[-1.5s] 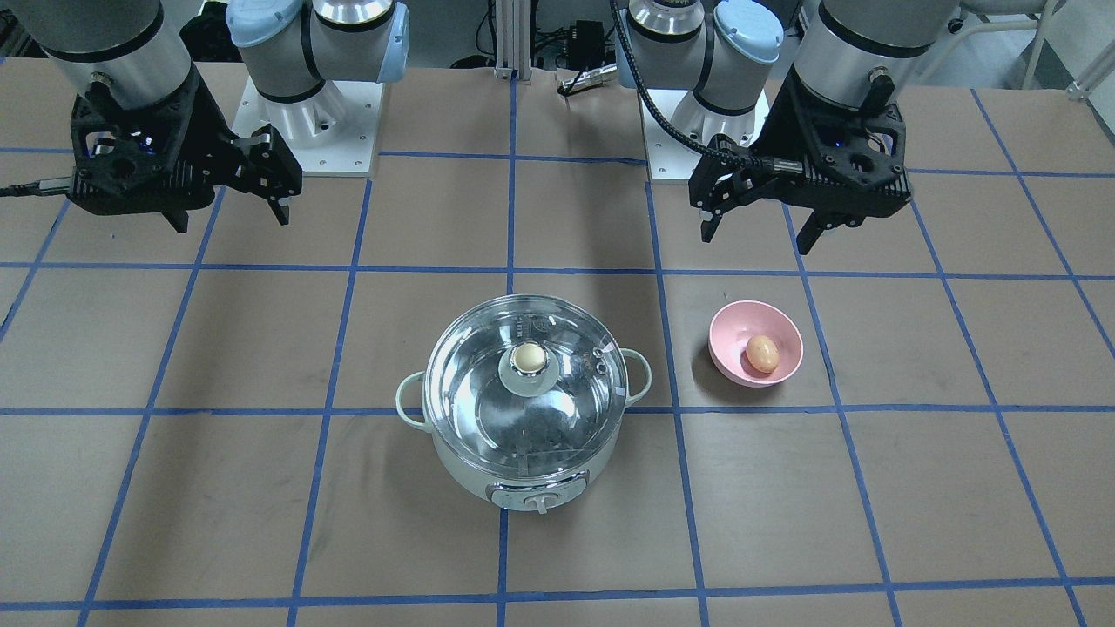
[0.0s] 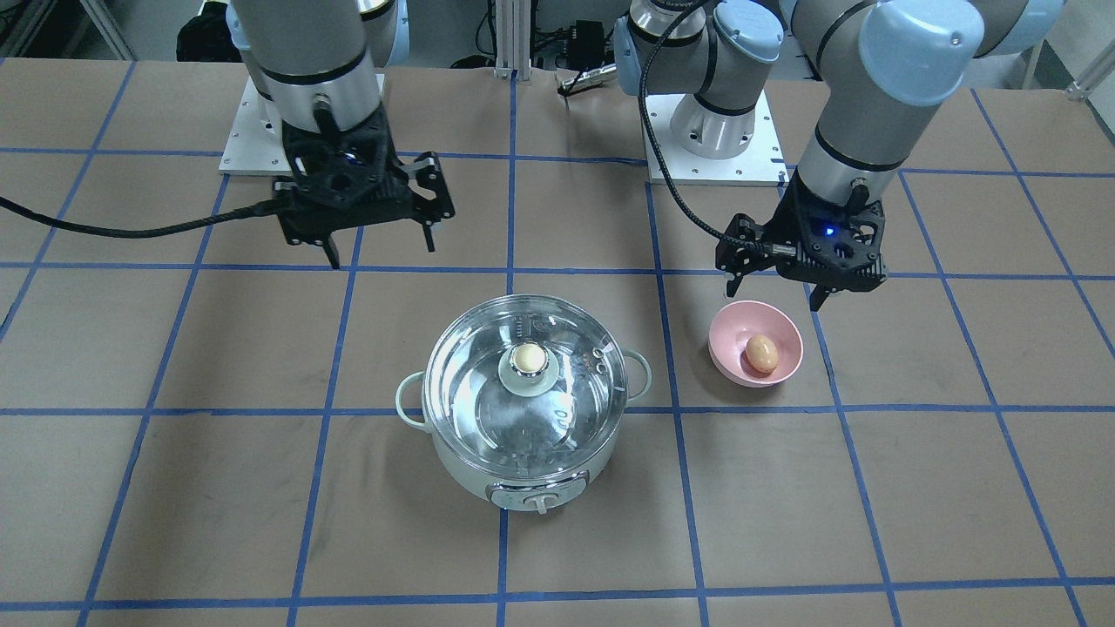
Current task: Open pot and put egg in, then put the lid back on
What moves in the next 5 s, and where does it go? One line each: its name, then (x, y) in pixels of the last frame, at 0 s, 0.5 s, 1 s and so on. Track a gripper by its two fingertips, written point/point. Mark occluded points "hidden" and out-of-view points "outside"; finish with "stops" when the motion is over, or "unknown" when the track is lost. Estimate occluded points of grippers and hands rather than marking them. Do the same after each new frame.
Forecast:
glass pot lid: (526, 383) (526, 383) (526, 383) (526, 383) (526, 383) (526, 383) (526, 381) (526, 379) (456, 372) (341, 362) (281, 349)
robot's left gripper: (809, 308)/(735, 298) (825, 316)/(762, 313) (814, 331)/(757, 338) (789, 340)/(733, 348) (780, 344)/(723, 349) stops
robot's right gripper: (451, 259)/(366, 275) (536, 294)/(459, 314) (561, 333)/(486, 353) (561, 341)/(488, 360) (556, 346)/(493, 363) (556, 350)/(496, 366) (552, 355)/(504, 369) (550, 355)/(511, 366) (527, 315)/(485, 327) (377, 332)/(328, 344) (255, 313)/(201, 323)

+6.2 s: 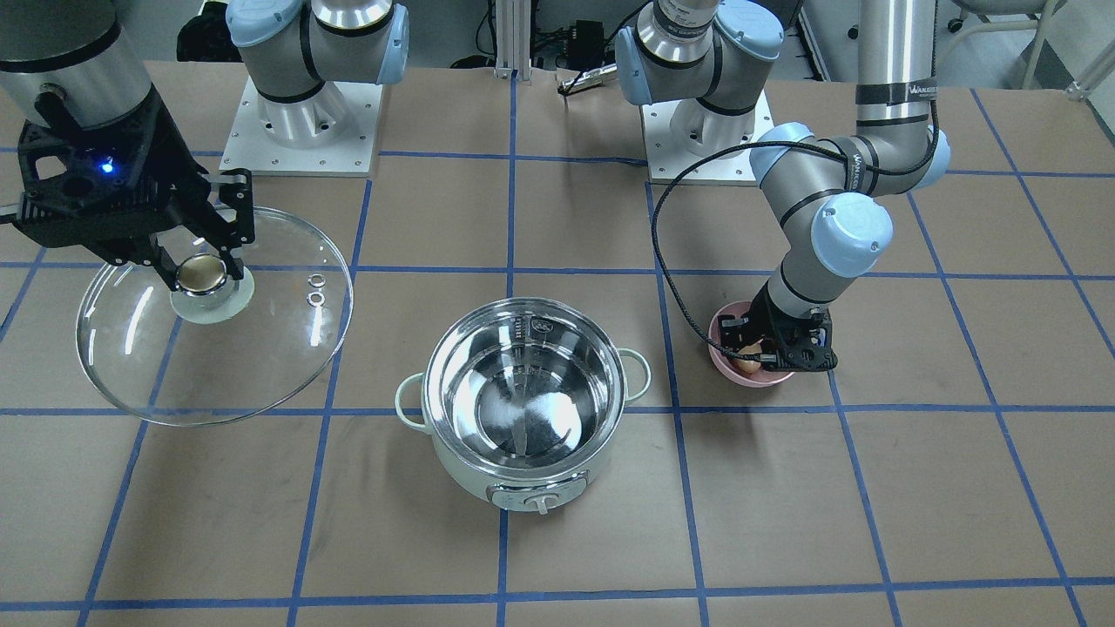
brown egg: (754, 355) (760, 347) (765, 340) (735, 342) (695, 346) (623, 363) (534, 388) (523, 402) (516, 409) stops
robot's left gripper: (758, 353)/(730, 353) (757, 353)/(729, 353) (773, 343)/(744, 344) (794, 320)/(761, 321) (748, 328)/(710, 333) (619, 358)/(581, 364) (548, 376)/(513, 383) (539, 396)/(503, 402) (539, 399)/(504, 403) (529, 398)/(495, 400) (523, 401)/(489, 401)

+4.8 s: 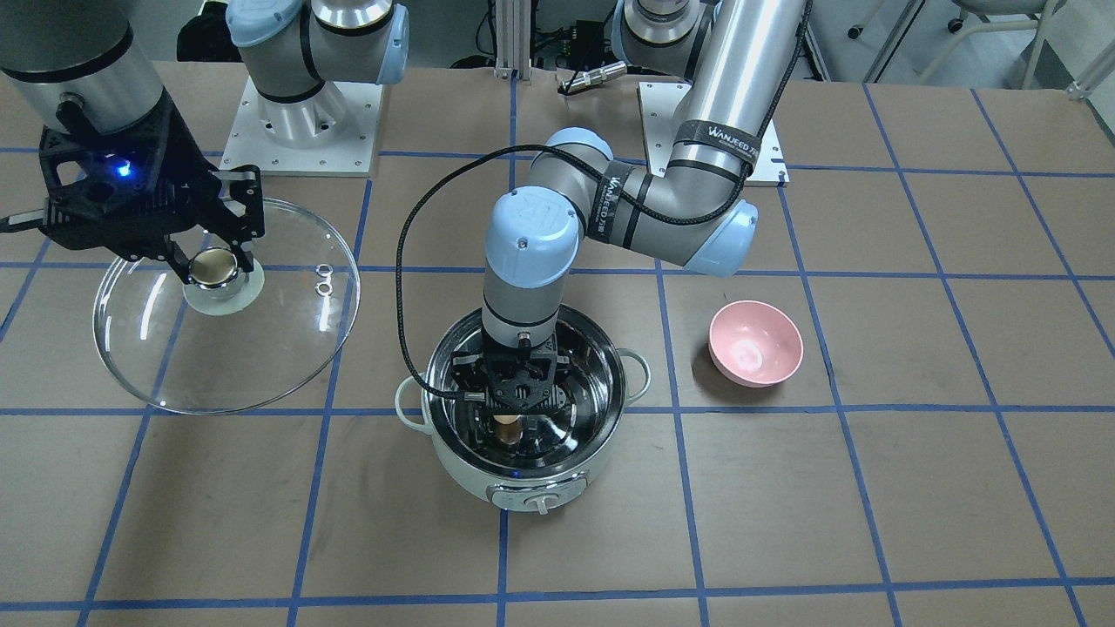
brown egg: (507, 413) (514, 413) (521, 414) (527, 415) (528, 415) (529, 418) (532, 419) (534, 420) (546, 421) (563, 423) (569, 424)
robot's left gripper: (525, 400)/(491, 401) (522, 405)/(488, 405) (535, 407)/(501, 408) (547, 407)/(514, 409) (547, 409)/(514, 411) (547, 410)/(515, 412) (551, 408)/(513, 410) (557, 406)/(506, 409) (565, 401)/(499, 405) (576, 360)/(506, 365) (603, 262)/(528, 266)

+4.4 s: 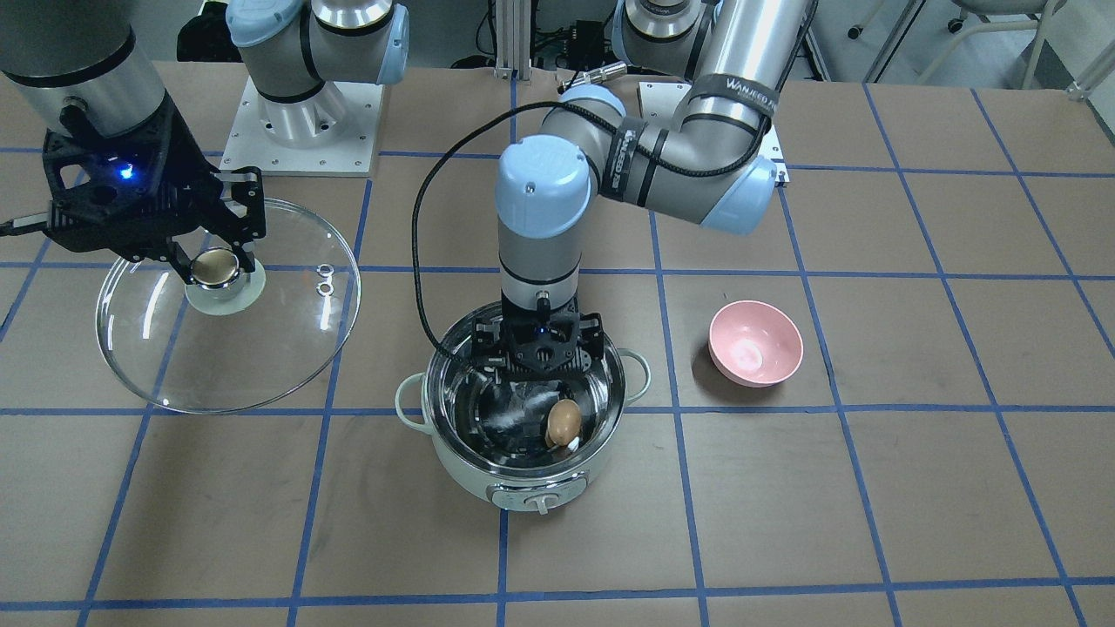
glass pot lid: (228, 303) (229, 303) (230, 303) (235, 304) (250, 307) (344, 336) (428, 362) (489, 382) (505, 385) (514, 386) (518, 385)
robot's left gripper: (573, 371)/(504, 375) (600, 274)/(525, 278) (615, 218)/(538, 220) (631, 221)/(553, 218) (729, 254)/(648, 255) (761, 264)/(681, 264) (760, 256)/(680, 255) (751, 257)/(671, 252) stops
robot's right gripper: (251, 270)/(199, 280) (250, 270)/(199, 280) (251, 270)/(200, 280) (250, 270)/(199, 280) (275, 275)/(225, 286) (368, 299)/(322, 315) (449, 321)/(406, 339) (509, 342)/(471, 363) (522, 346)/(487, 367) (527, 346)/(494, 368) (539, 343)/(506, 365)

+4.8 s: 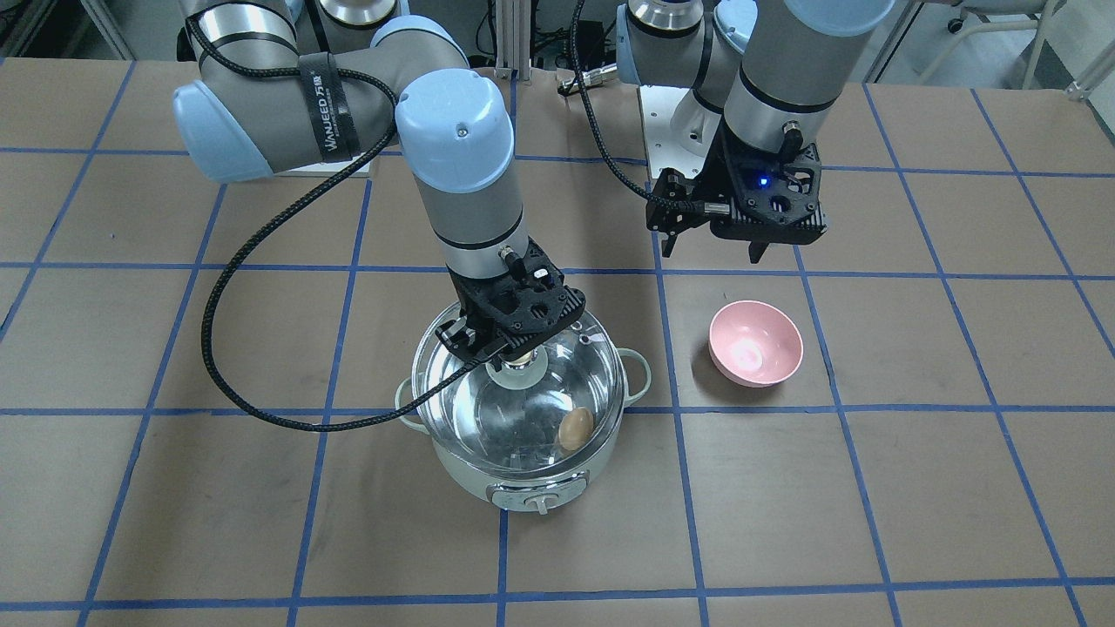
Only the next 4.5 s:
robot's right gripper: (537, 343)/(504, 365) (539, 344)/(507, 367) (535, 345)/(503, 368) (542, 353)/(510, 376) (541, 354)/(510, 376) (539, 354)/(507, 377) (539, 354)/(505, 377) (518, 310)/(451, 349) (334, 273)/(242, 294) (264, 245)/(166, 257)

